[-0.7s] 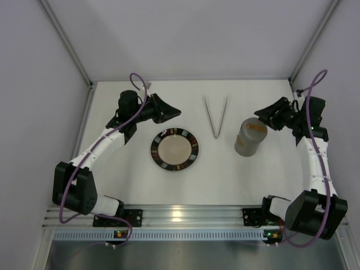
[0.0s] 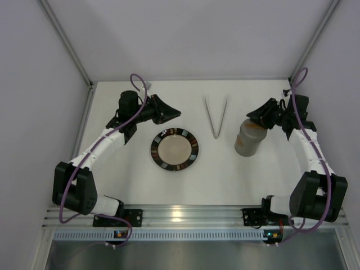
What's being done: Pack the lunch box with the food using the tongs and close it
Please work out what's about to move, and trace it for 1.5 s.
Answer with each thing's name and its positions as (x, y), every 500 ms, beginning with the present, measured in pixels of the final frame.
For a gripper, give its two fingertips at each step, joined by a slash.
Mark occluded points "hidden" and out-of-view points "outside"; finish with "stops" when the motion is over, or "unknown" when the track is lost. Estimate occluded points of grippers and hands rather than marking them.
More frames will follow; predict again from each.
robot's left gripper: (180, 114)/(181, 112) (179, 114)/(180, 113) (176, 118)/(182, 111) (165, 115)/(177, 110)
robot's right gripper: (247, 116)/(251, 119) (249, 115)/(252, 119) (252, 101)/(260, 107) (230, 96)/(247, 97)

